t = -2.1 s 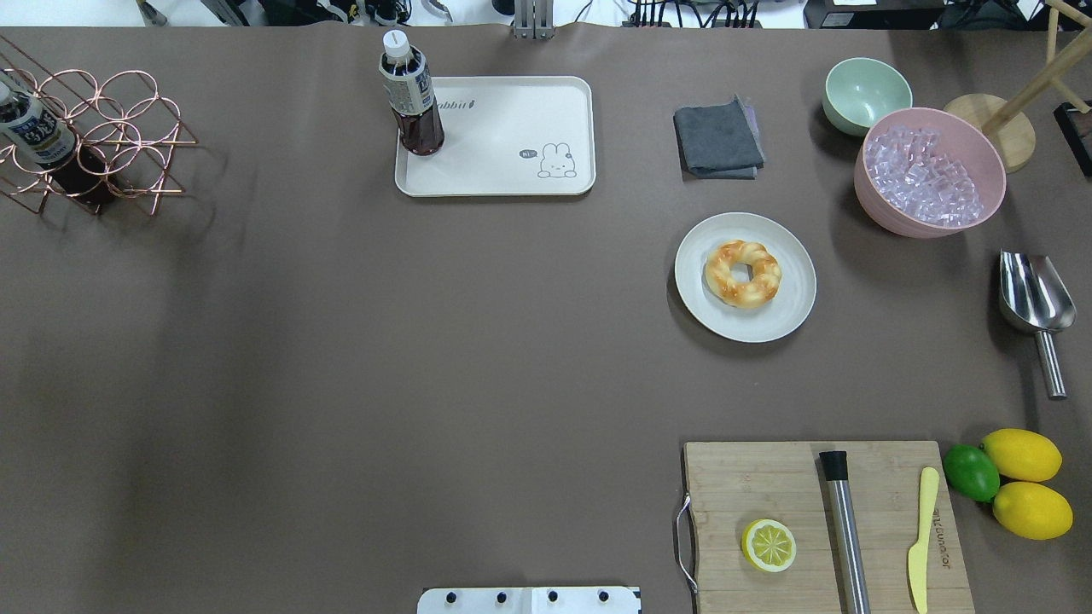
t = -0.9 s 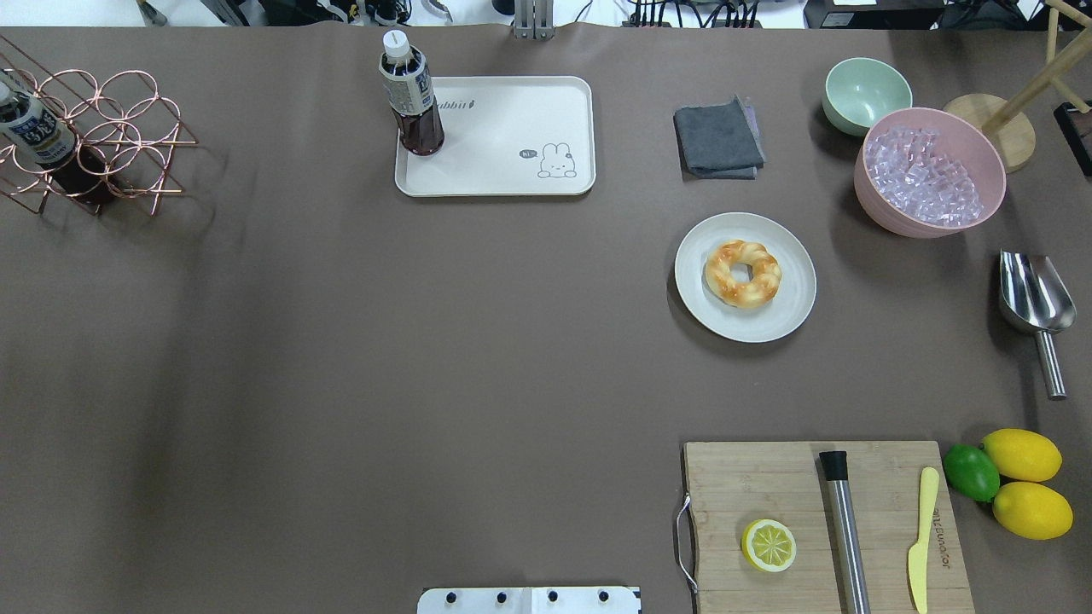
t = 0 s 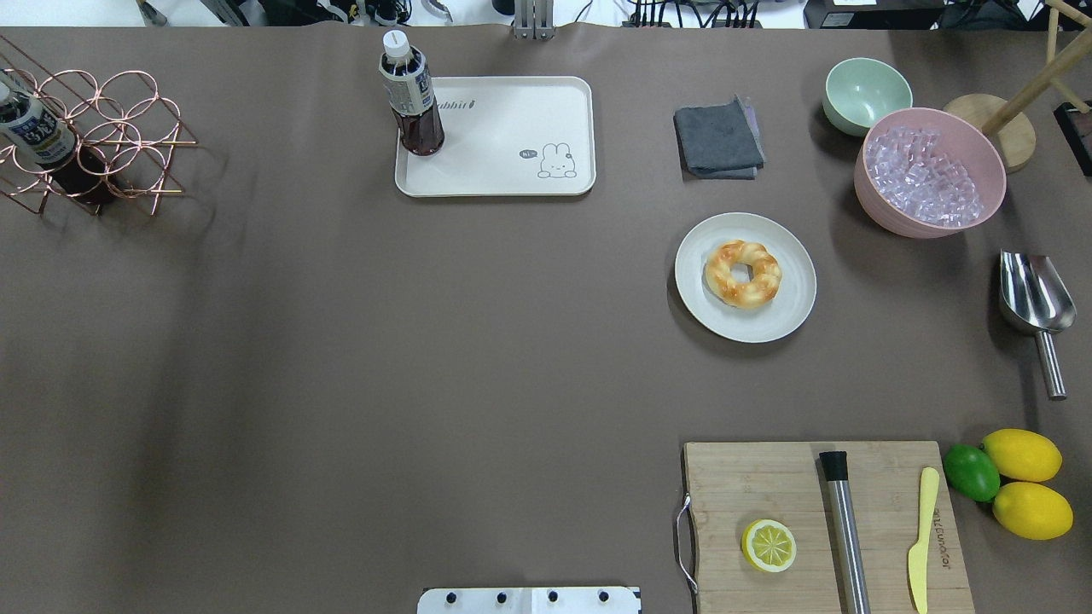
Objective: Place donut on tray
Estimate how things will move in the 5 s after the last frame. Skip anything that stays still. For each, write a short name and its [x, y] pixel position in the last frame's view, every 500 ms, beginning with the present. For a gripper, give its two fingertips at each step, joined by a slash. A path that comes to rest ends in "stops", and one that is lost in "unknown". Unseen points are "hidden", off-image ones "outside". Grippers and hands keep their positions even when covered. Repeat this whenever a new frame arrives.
black robot gripper: outside outside [960, 231]/[1035, 256] [918, 234]/[992, 257] [875, 237]/[949, 259] [839, 246]/[910, 264] [811, 261]/[876, 275] [792, 272]/[848, 283] [795, 273]/[833, 282] [797, 275]/[817, 280] [800, 276]/[808, 280]

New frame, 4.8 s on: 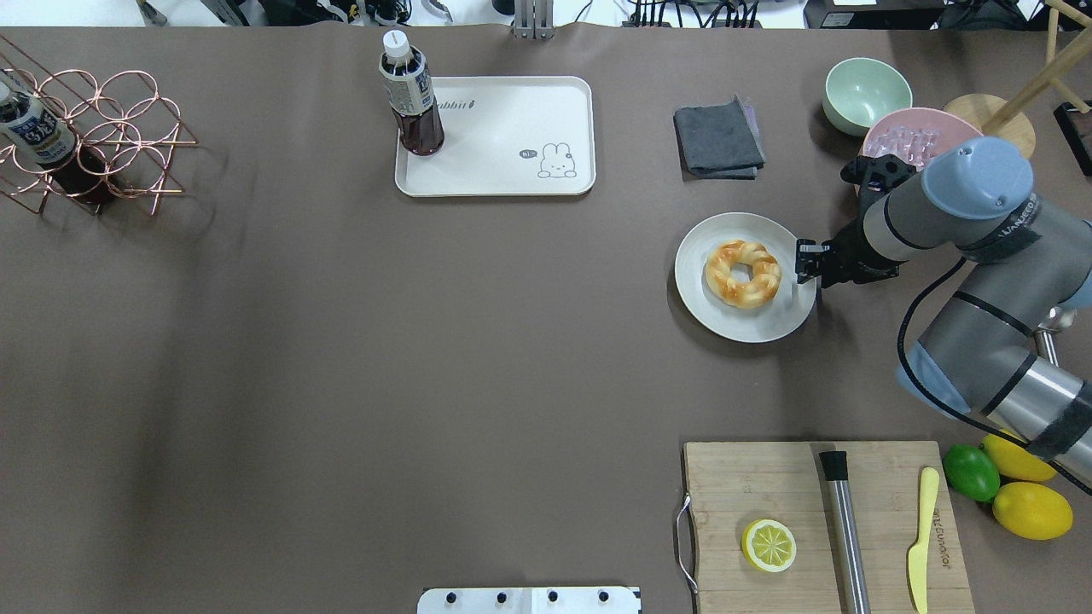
white round plate: [746, 276] [746, 272] [759, 227] [731, 147] [655, 95] [605, 98] [566, 109] [544, 118] [532, 122] [520, 126] [515, 130]
golden donut: [742, 273] [744, 265] [758, 222] [731, 144] [655, 91] [606, 94] [567, 105] [546, 113] [534, 117] [522, 121] [519, 127]
black robot gripper: [798, 276]/[807, 280] [802, 275]/[809, 280] [827, 231]/[833, 234] [801, 154]/[810, 157] [721, 97]/[730, 100] [669, 98]/[677, 101] [627, 107]/[635, 111] [603, 114]/[611, 118] [589, 118]/[597, 122] [575, 121]/[583, 126] [574, 122]/[585, 127]

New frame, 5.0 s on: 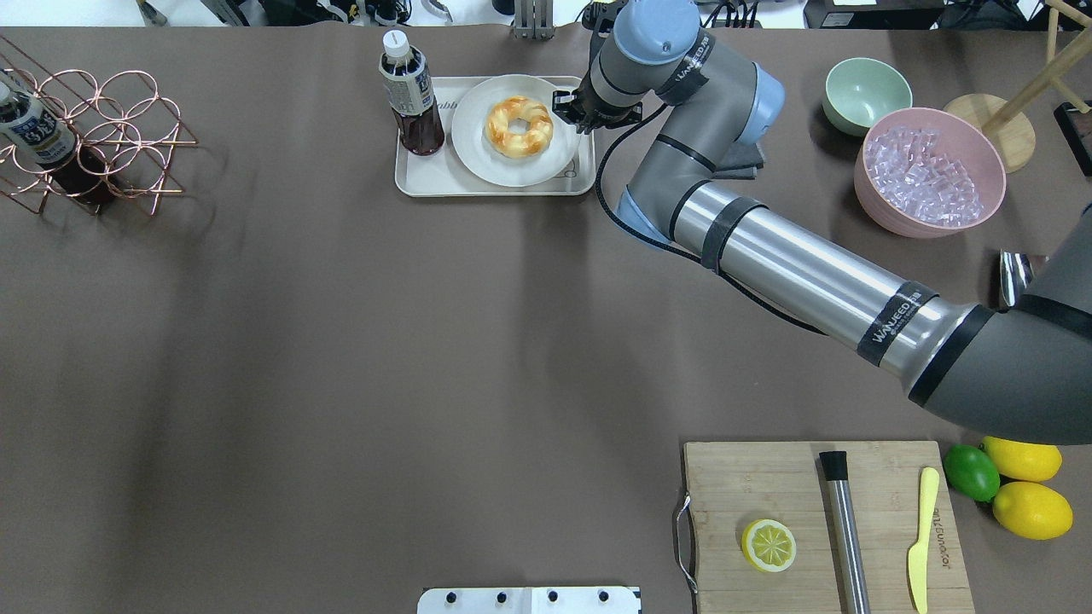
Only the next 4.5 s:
black robot gripper: [572, 125]/[582, 130] [596, 97]/[618, 104] [745, 139]/[776, 145] [904, 185]/[943, 191] [1024, 220]/[1068, 225] outside outside outside outside outside

